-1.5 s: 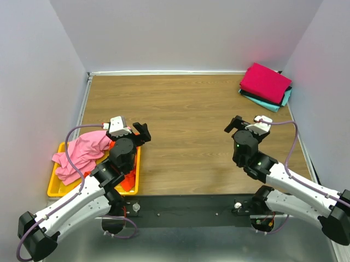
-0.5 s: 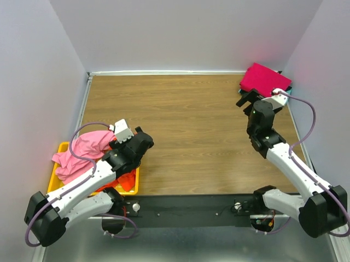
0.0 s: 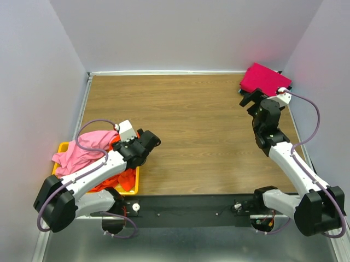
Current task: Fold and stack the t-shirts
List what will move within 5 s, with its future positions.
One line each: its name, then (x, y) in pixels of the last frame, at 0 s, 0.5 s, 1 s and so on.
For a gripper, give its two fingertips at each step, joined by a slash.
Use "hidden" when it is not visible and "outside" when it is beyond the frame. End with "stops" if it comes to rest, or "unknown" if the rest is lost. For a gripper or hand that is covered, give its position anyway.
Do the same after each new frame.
orange t-shirt: (116, 169) (125, 153) (135, 136) (151, 108) (174, 117) (190, 132) (190, 132) (190, 132) (189, 132) (198, 131) (213, 129)
light pink t-shirt: (84, 154) (86, 153) (88, 152) (91, 152) stops
robot's left gripper: (125, 153)/(141, 145) (134, 147)/(134, 147) (138, 124)/(138, 124) (155, 66)/(155, 66) (198, 73)/(198, 73) (194, 95)/(209, 103) (159, 116)/(175, 118) (150, 116)/(167, 116) (146, 116)/(163, 116) (145, 118)/(162, 118) (148, 122)/(165, 123)
robot's right gripper: (247, 95)/(262, 104) (247, 97)/(261, 107) (246, 97)/(261, 107) (244, 97)/(258, 107) (246, 94)/(261, 103) (244, 103)/(257, 111) (208, 139)/(223, 142) (200, 151)/(213, 152) (199, 150)/(206, 150) (218, 134)/(218, 134) (274, 101)/(274, 101)

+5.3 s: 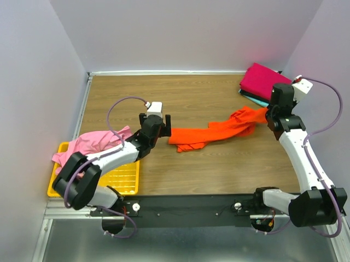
orange t-shirt: (220, 129) (220, 129) (220, 129) (220, 129) (221, 122) (222, 112) (223, 105) (213, 96) (208, 87) (218, 86) (212, 106)
robot's left gripper: (152, 123)/(168, 124) (164, 120)/(177, 122) (166, 124)/(177, 126) (174, 127)/(175, 127) (166, 113)/(166, 113) (142, 85)/(142, 85) (120, 78)/(120, 78) (137, 68)/(137, 68) (134, 56)/(134, 56) (86, 85)/(86, 85) (123, 68)/(123, 68)
robot's right gripper: (282, 104)/(282, 104) (279, 107)/(279, 107) (278, 107)/(278, 107) (278, 107)/(278, 107) (275, 104)/(275, 104) (291, 79)/(291, 79) (324, 57)/(324, 57) (280, 51)/(280, 51) (288, 38)/(288, 38) outside outside

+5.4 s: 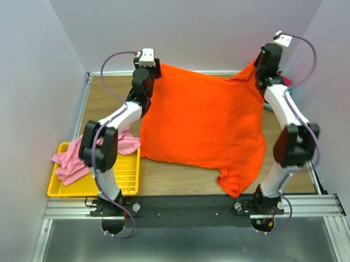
orange t-shirt: (208, 124) (209, 126) (210, 127) (212, 128) (212, 128) (212, 126) (212, 121) (212, 120) (211, 118) (208, 114) (208, 112)
robot's left gripper: (144, 59)/(156, 60) (147, 62)/(166, 63) (152, 89)/(169, 90) (159, 102)/(174, 103) (161, 105)/(176, 105) (162, 106)/(175, 106) (163, 100)/(174, 99) (162, 102)/(175, 102) (166, 117)/(178, 118) (166, 110)/(178, 111) (162, 103)/(175, 103)
robot's right gripper: (262, 55)/(266, 57) (250, 66)/(267, 73) (238, 102)/(252, 110) (228, 113)/(242, 120) (225, 112)/(239, 119) (225, 107)/(238, 115) (225, 101)/(238, 108) (211, 115)/(226, 119) (211, 122)/(226, 127) (208, 112)/(223, 116) (209, 111)/(224, 115)

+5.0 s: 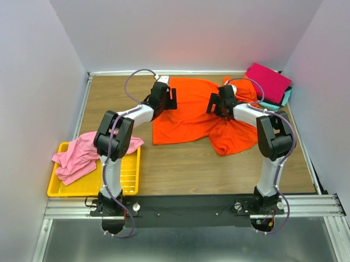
robot's left gripper: (162, 103)/(175, 103) (152, 130)/(166, 128) (148, 137)/(162, 134) (148, 140)/(159, 138) (151, 142)/(158, 141) (156, 143)/(156, 143) (161, 130)/(161, 130) (160, 126)/(160, 126) (158, 126)/(158, 126) (156, 127)/(156, 127) (155, 124)/(155, 124)
robot's right gripper: (209, 111)/(224, 115) (213, 109)/(228, 113) (213, 111)/(229, 115) (213, 111)/(228, 115) (213, 111)/(228, 115) (213, 114)/(229, 117) (214, 122)/(230, 126) (222, 150)/(233, 154) (225, 153)/(230, 154) (228, 154)/(228, 154) (229, 152)/(229, 152)

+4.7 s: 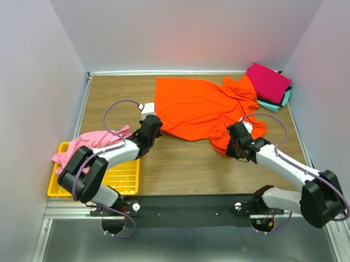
orange t-shirt: (208, 112) (208, 115) (208, 117) (207, 118) (205, 117) stops
robot's left gripper: (156, 126)/(156, 126) (153, 123)/(153, 123) (149, 121)/(149, 121) (143, 128)/(143, 128) (144, 126)/(144, 126) (140, 124)/(140, 124) (139, 126)/(139, 126) (142, 121)/(142, 121) (137, 117)/(148, 114) (133, 109)/(148, 106) (135, 110)/(150, 108)
robot's right gripper: (228, 153)/(228, 153) (231, 153)/(231, 153) (246, 155)/(246, 155) (253, 156)/(253, 156) (248, 137)/(248, 137) (245, 116)/(245, 116) (248, 108)/(248, 108) (245, 107)/(245, 107) (243, 103)/(243, 103) (232, 105)/(248, 110) (226, 123)/(237, 125)

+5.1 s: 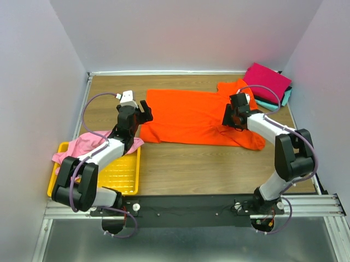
robot's right gripper: (225, 123)/(236, 125) (225, 121)/(234, 122) (226, 122)/(232, 123) (226, 117)/(226, 117) (220, 112)/(220, 112) (212, 111)/(214, 111) (209, 110)/(220, 111) (223, 112)/(238, 115) (221, 116)/(236, 120) (216, 110)/(230, 114) (210, 104)/(223, 109)

